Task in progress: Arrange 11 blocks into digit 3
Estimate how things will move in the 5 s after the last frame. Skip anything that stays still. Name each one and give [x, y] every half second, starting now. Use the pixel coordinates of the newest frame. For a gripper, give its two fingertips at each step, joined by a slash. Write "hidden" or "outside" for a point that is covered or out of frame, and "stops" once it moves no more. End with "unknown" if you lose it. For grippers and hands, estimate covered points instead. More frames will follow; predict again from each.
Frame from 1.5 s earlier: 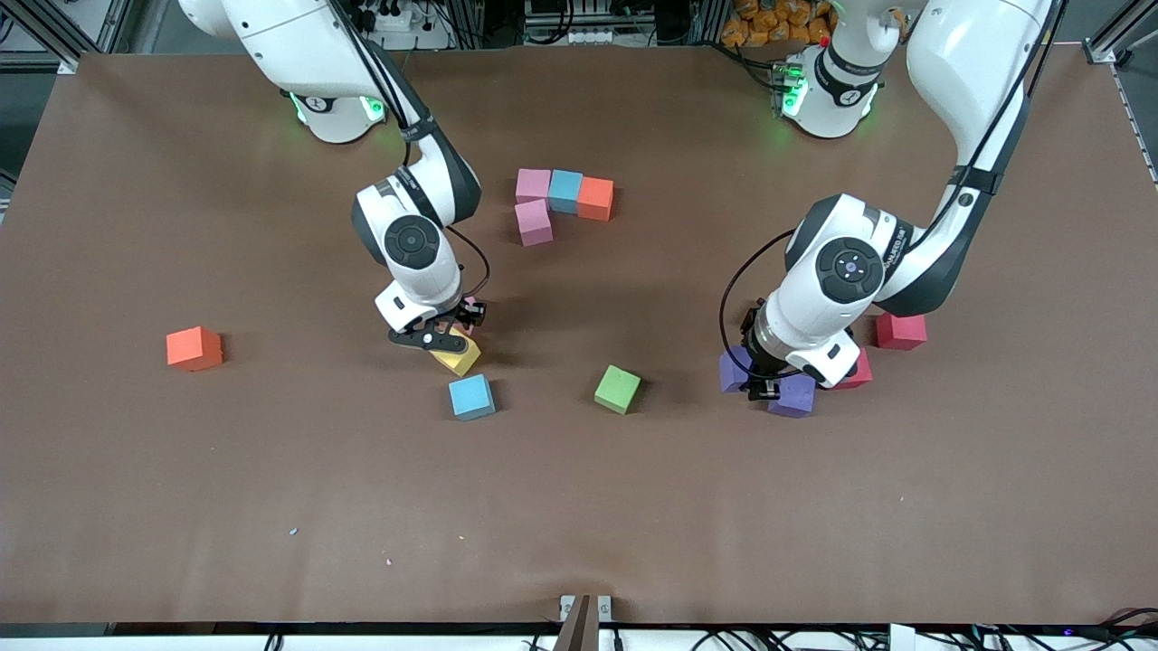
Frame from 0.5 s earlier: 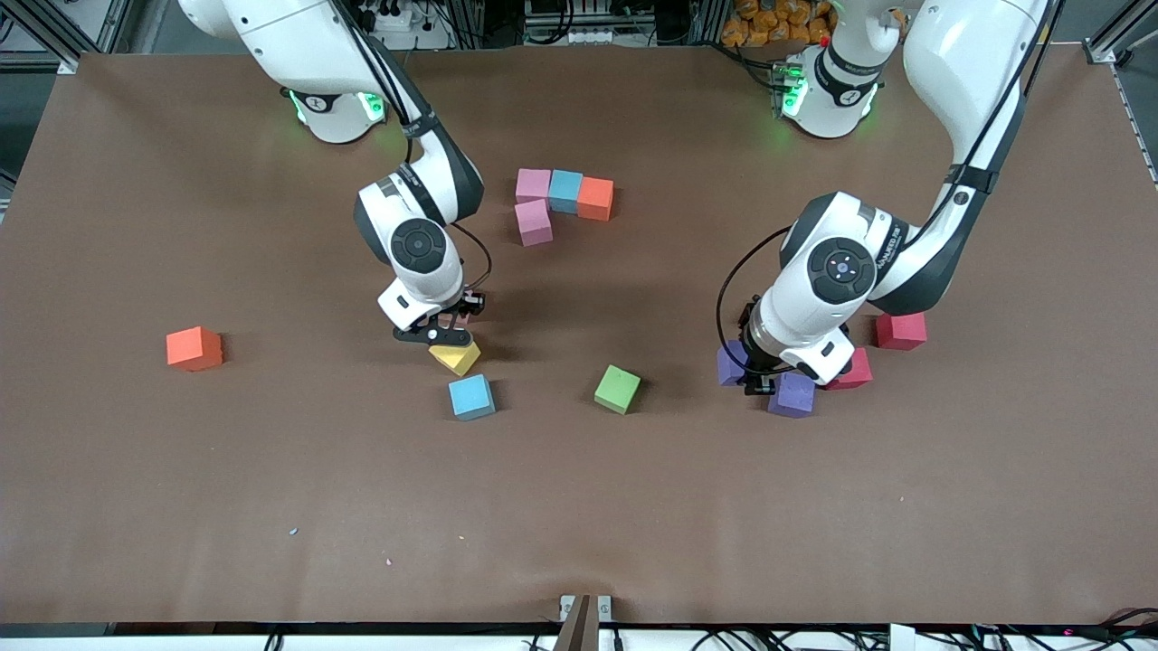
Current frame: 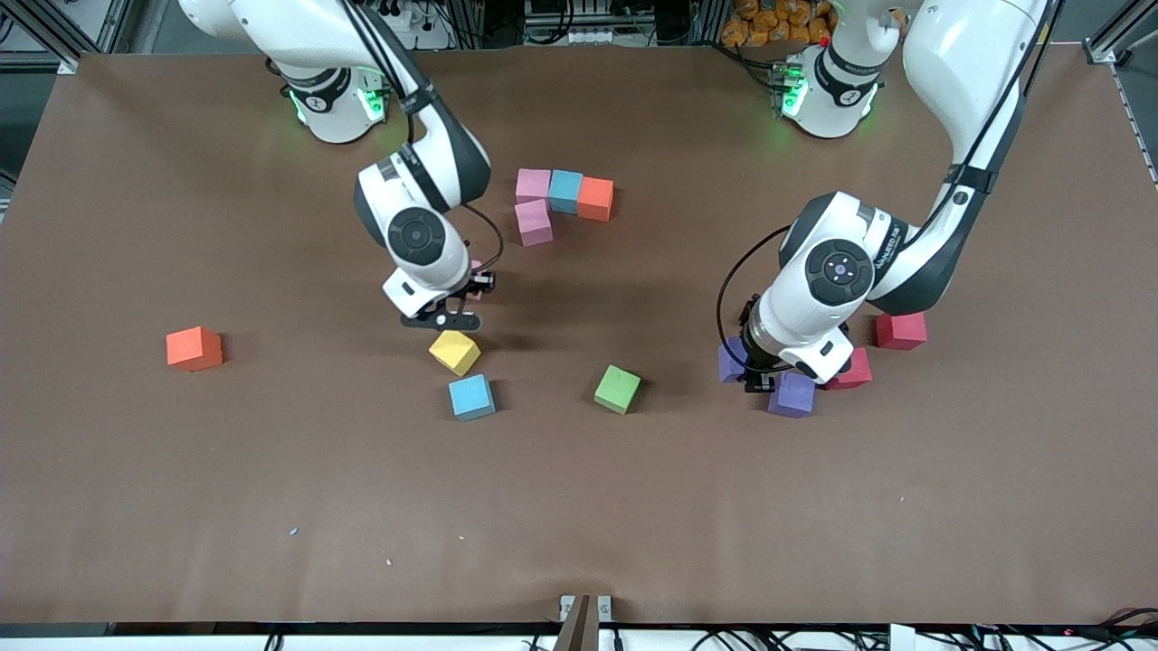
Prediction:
robot's right gripper: [448, 289]/[474, 290] [511, 266]/[538, 264] [534, 275]/[560, 272] [529, 282]/[554, 279] [530, 279]/[555, 274] [531, 270]/[556, 265] [528, 264]/[552, 260] [523, 260]/[547, 256] stops

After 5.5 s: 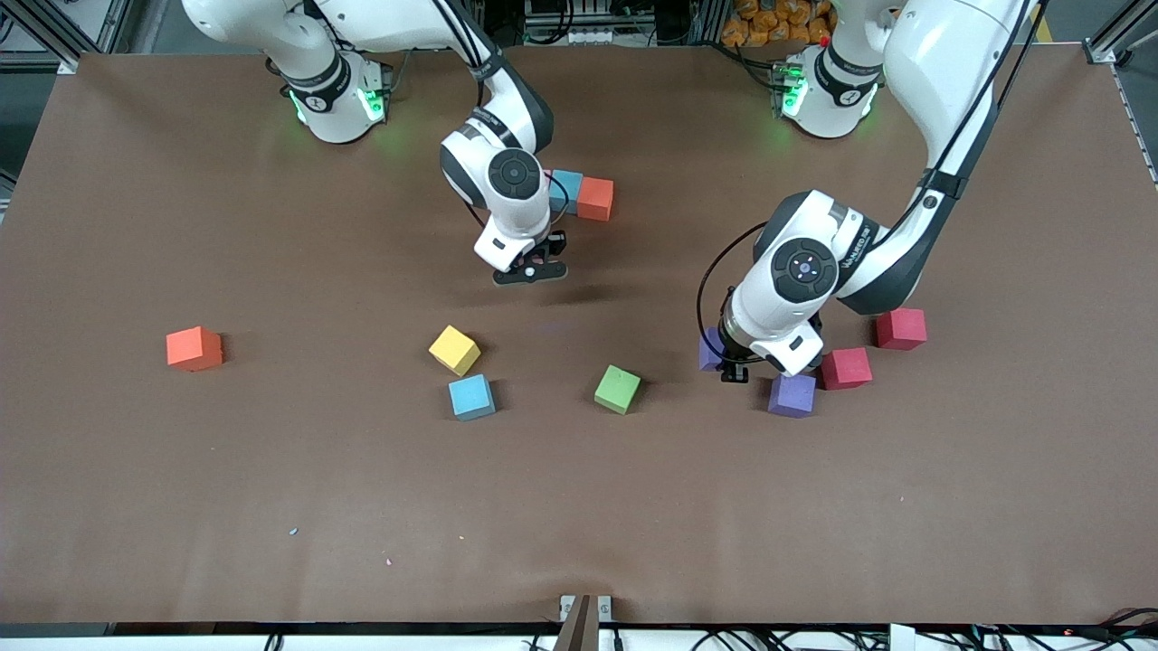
purple block: [717, 349] [715, 349] [704, 344] [687, 328] [671, 313] [667, 308] [664, 304] [659, 301] [641, 287] [622, 273] [600, 258]
robot's left gripper: [723, 369]/[722, 339] [721, 369]/[720, 339] [710, 362]/[709, 333] [682, 336]/[681, 307] [677, 329]/[676, 300] [671, 322]/[670, 293] [669, 320]/[668, 292] [664, 316]/[664, 288] [657, 309]/[656, 281] [627, 287]/[625, 261] [602, 270]/[601, 245]
robot's right gripper: [517, 262]/[541, 259] [499, 266]/[540, 262] [501, 269]/[545, 264] [500, 263]/[544, 260] [507, 256]/[551, 254] [511, 253]/[555, 250] [511, 252]/[555, 250] [514, 252]/[558, 248] [497, 251]/[544, 245] [465, 290]/[513, 277] [447, 352]/[491, 327]

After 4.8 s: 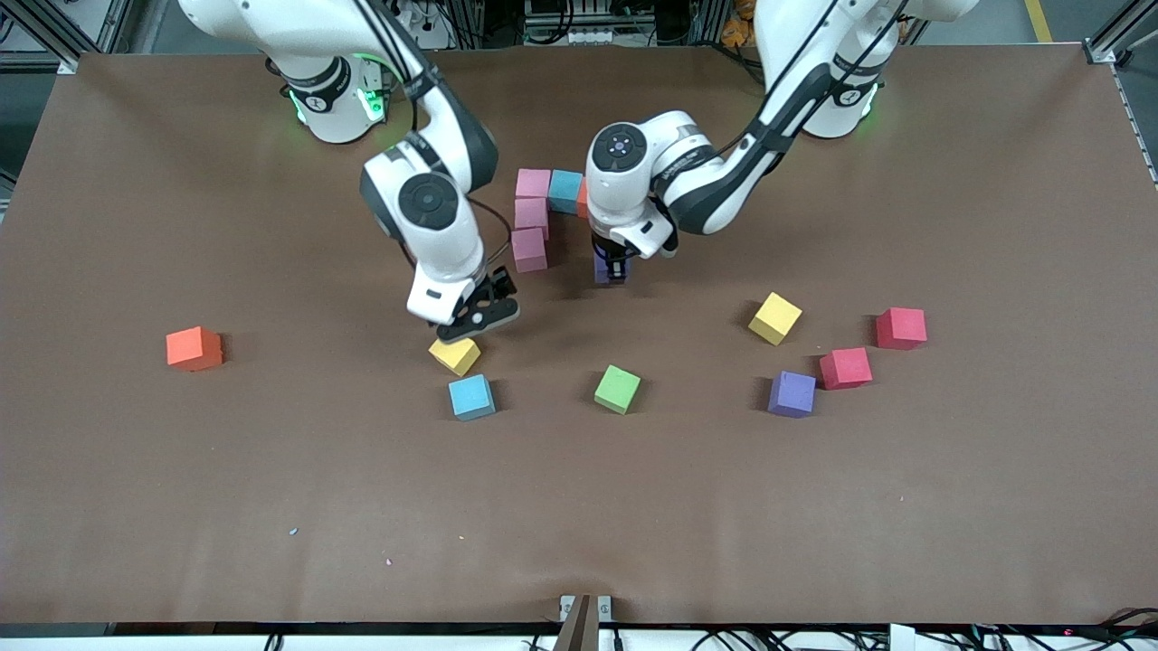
purple block: [612, 266] [587, 251] [574, 251] [565, 251] stops
yellow block: [454, 351] hidden hidden hidden hidden hidden hidden hidden [516, 292] [519, 286] [521, 280]
robot's left gripper: [614, 278]/[611, 253] [587, 264]/[587, 240] [573, 262]/[574, 239] [566, 266]/[566, 242] [562, 267]/[563, 244] [561, 271]/[563, 237] [565, 271]/[568, 230] [594, 287]/[596, 244] [702, 366]/[704, 317] [765, 358]/[775, 312] [794, 345]/[812, 303]
robot's right gripper: [451, 324]/[498, 306] [445, 370]/[486, 340] [445, 370]/[481, 337] [436, 370]/[469, 335] [434, 371]/[466, 336] [441, 365]/[461, 344] [441, 346]/[466, 331] [480, 312]/[506, 308] [506, 290]/[532, 291] [514, 285]/[540, 286] [511, 280]/[536, 282]

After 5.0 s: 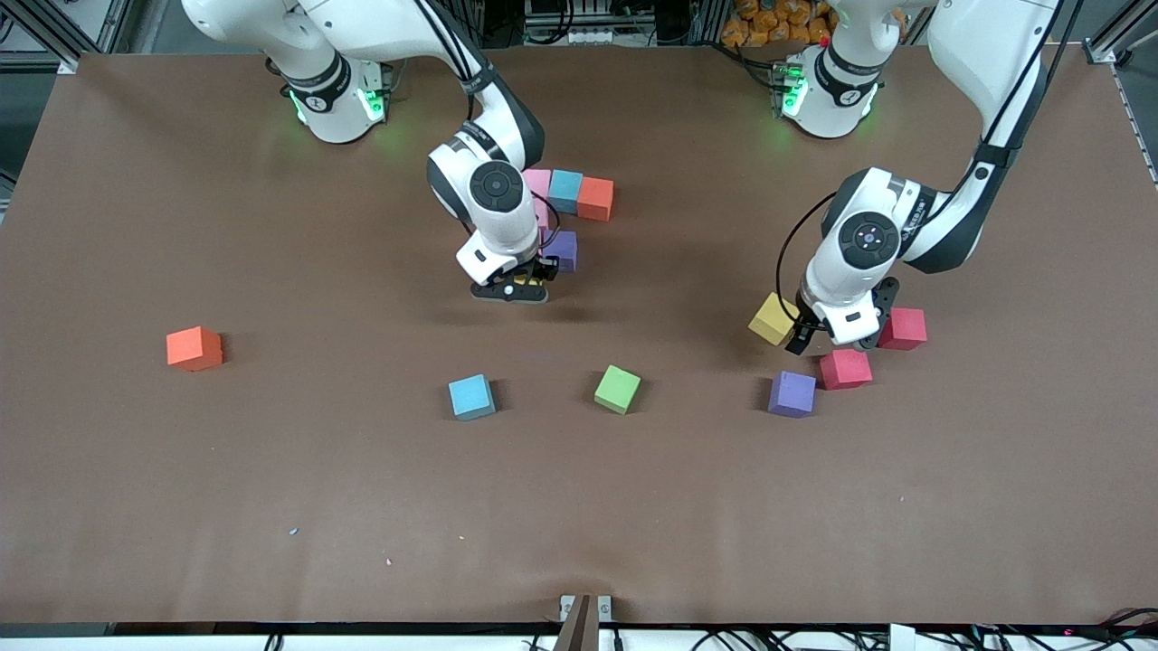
yellow block: [774, 318] [774, 318] [774, 318] [737, 308] [698, 297] [654, 277] [624, 263] [607, 258] [593, 253] stops
robot's left gripper: [795, 344]/[812, 303] [785, 342]/[804, 302] [777, 340]/[795, 301] [767, 331]/[778, 307] [716, 324]/[722, 297] [658, 294]/[661, 267] [623, 276]/[622, 252] [603, 267]/[602, 243] stops
robot's right gripper: [511, 281]/[536, 282] [516, 277]/[542, 278] [513, 277]/[538, 279] [512, 278]/[537, 280] [512, 278]/[536, 280] [508, 278]/[539, 280] [501, 278]/[547, 282] [495, 305]/[542, 306] [458, 358]/[509, 357] [454, 410]/[506, 402] [447, 425]/[497, 415]

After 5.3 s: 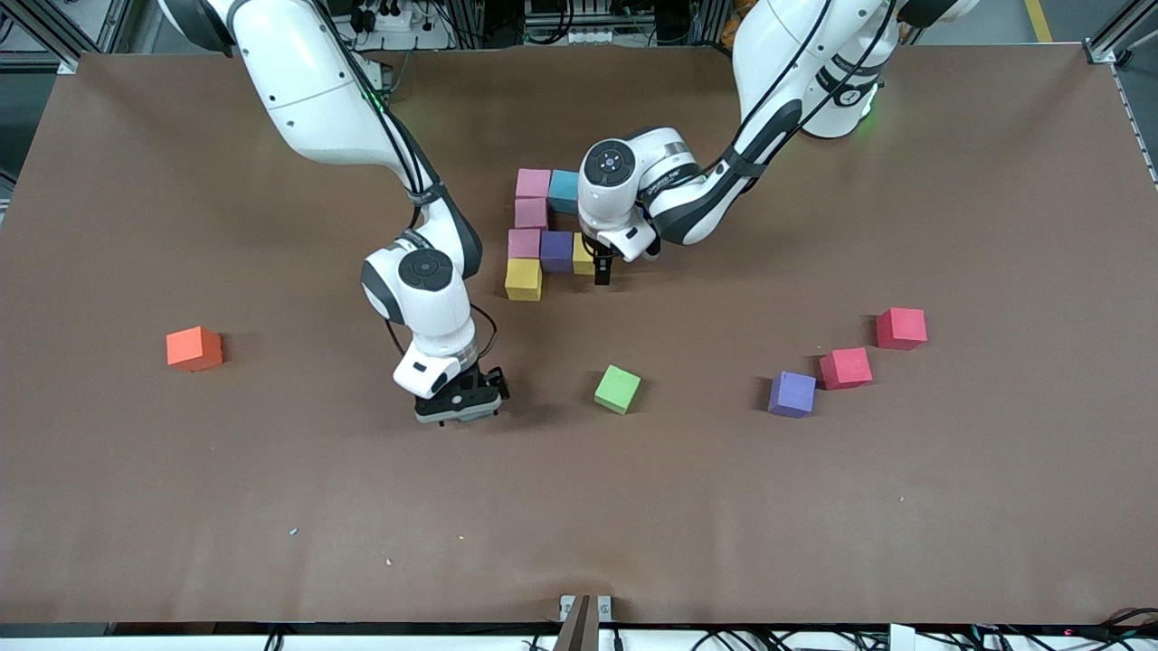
light blue block: [472, 396] [472, 396] hidden hidden hidden hidden hidden [508, 316] [511, 315] stops
robot's left gripper: [601, 278]/[600, 237] [604, 274]/[604, 232] [622, 278]/[621, 234] [700, 346]/[696, 298] [764, 382]/[764, 332] [780, 408]/[787, 359] [743, 410]/[756, 363] [672, 402]/[690, 357] [636, 403]/[657, 361] [632, 410]/[652, 368] [624, 409]/[645, 368]
robot's right gripper: [442, 424]/[492, 414] [450, 417]/[497, 405] [460, 412]/[491, 405] [475, 383]/[506, 380] [504, 353]/[534, 352] [499, 342]/[527, 341] [501, 333]/[529, 332] [495, 334]/[523, 334] [503, 331]/[531, 330] stops

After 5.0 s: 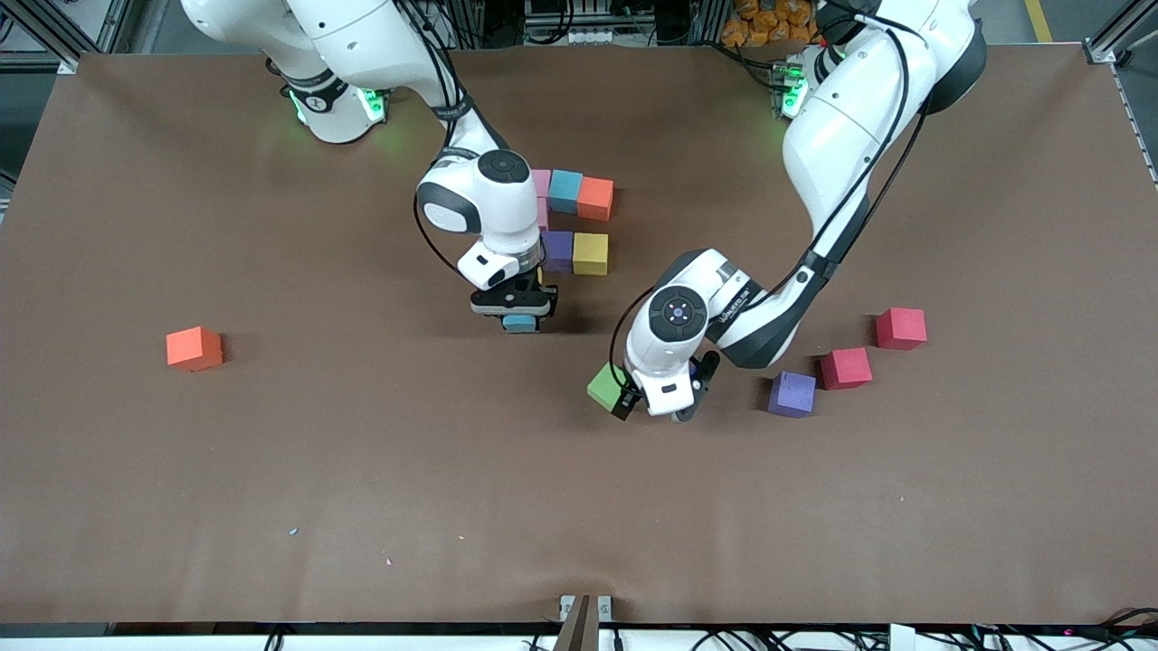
green block: [612, 387] [612, 387] [611, 387] [610, 387] [610, 389] [613, 384] [619, 376] [613, 362] [593, 341] [591, 335] [588, 327]
robot's left gripper: [624, 409]/[645, 367] [621, 420]/[642, 378] [611, 422]/[634, 381] [604, 419]/[627, 380] [600, 415]/[624, 377] [607, 411]/[622, 387] [621, 393]/[630, 365] [620, 381]/[618, 351] [598, 356]/[595, 327] [600, 354]/[597, 326] [597, 345]/[595, 317]
robot's right gripper: [506, 328]/[535, 329] [511, 327]/[539, 327] [510, 326]/[538, 325] [513, 323]/[541, 322] [513, 322]/[541, 322] [513, 322]/[541, 322] [502, 318]/[547, 318] [502, 320]/[548, 320] [499, 322]/[547, 323] [485, 328]/[534, 327] [448, 339]/[499, 336]

